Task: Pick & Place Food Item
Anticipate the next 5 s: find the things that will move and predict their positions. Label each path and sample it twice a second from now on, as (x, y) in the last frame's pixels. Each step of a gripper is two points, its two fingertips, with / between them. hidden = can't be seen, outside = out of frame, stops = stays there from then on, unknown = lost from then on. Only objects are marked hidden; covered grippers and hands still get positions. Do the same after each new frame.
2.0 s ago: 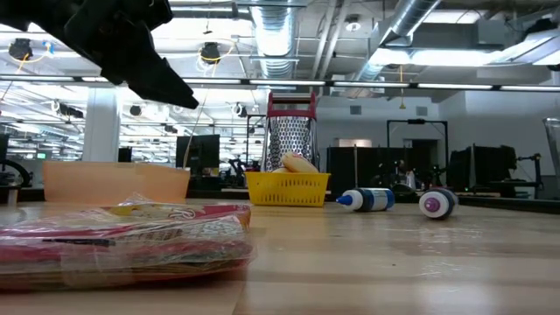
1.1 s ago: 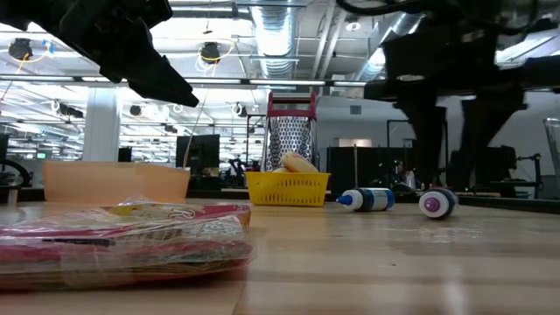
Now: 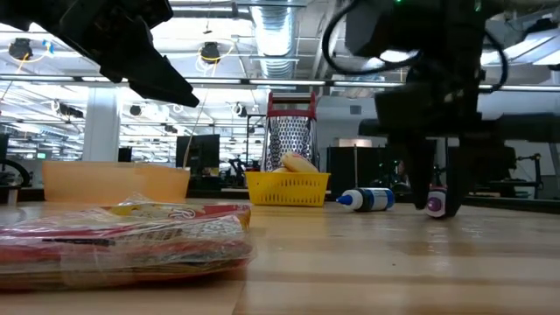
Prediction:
purple-capped squeeze bottle: (438, 204) (473, 205) (449, 146) (460, 85) (555, 42) hidden hidden hidden hidden hidden hidden
robot's right gripper: (444, 217)/(419, 210) (434, 224)/(425, 221) (370, 176)/(369, 175) (395, 28)/(395, 28) outside outside outside outside (429, 133)/(422, 131) (357, 177)/(343, 173) (344, 185)/(323, 176)

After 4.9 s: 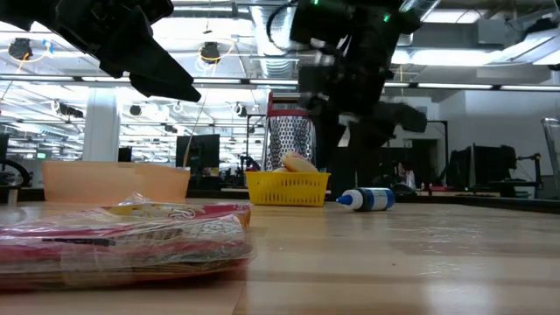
blue-capped squeeze bottle: (367, 199) (370, 199) (373, 199) (393, 171) (393, 124) hidden hidden hidden hidden hidden hidden
robot's left gripper: (199, 95)/(190, 82) (197, 99)/(188, 86) (197, 98)/(188, 85) (197, 98)/(189, 85) (197, 98)/(188, 85) (197, 98)/(189, 84) (197, 97)/(189, 84) (198, 96)/(190, 82) (199, 95)/(191, 80) (198, 96)/(189, 82) (186, 68)/(178, 54)
robot's right gripper: (342, 179)/(320, 169) (358, 218)/(339, 210) (355, 217)/(349, 215) (347, 209)/(346, 209) (333, 126)/(333, 126) (438, 56)/(438, 56) (536, 48)/(536, 48) outside outside (481, 78)/(458, 64) outside

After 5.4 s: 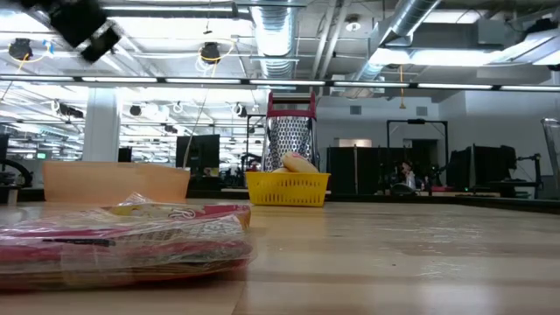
robot's left gripper: (111, 12)/outside outside outside outside outside outside outside outside (77, 13)/outside outside outside

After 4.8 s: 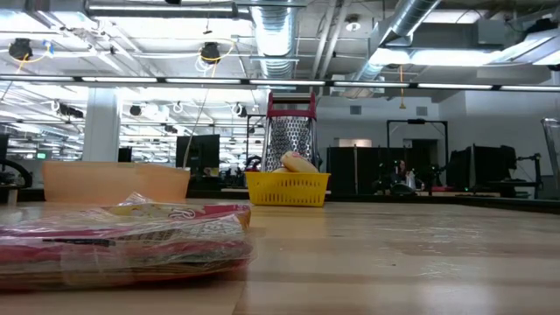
robot's right gripper: outside outside outside outside outside outside outside (533, 18)/(523, 21) outside outside outside

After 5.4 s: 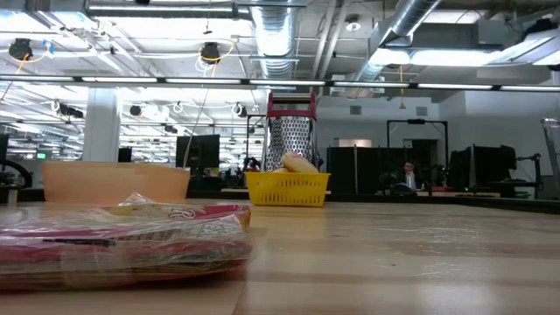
red popcorn packet: (126, 245) (126, 245) (126, 245) (126, 245) (126, 245) (133, 250) (150, 245) (193, 228) (268, 147) (238, 79) (196, 92)
robot's left gripper: outside (136, 73)/(105, 17) (113, 153)/(115, 115) (109, 178)/(110, 144) (144, 214)/(147, 181) (146, 213)/(147, 184) (140, 205)/(140, 202) (186, 148)/(186, 147) (257, 66)/(257, 66) (235, 8)/(235, 8) (209, 50)/(209, 50)

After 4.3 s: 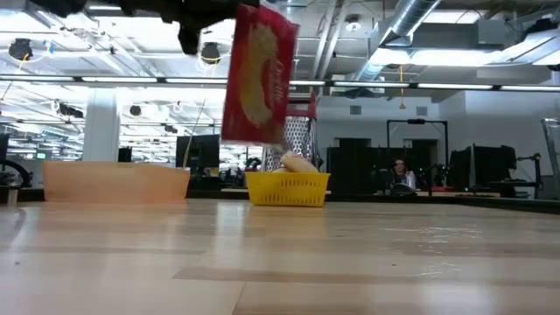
red popcorn packet: (259, 75) (206, 84) (180, 103) (155, 122) (138, 141) (130, 159) (124, 167) (126, 170) (128, 173) hidden hidden
robot's left gripper: (257, 2)/(257, 2) (213, 31)/(213, 31) (197, 65)/(197, 65) (170, 82)/(170, 82) (149, 98)/(149, 98) (143, 129)/(143, 129) (143, 141)/(143, 141) (145, 148)/(145, 148) (144, 152)/(145, 152) (158, 136)/(164, 134) (195, 70)/(193, 65)

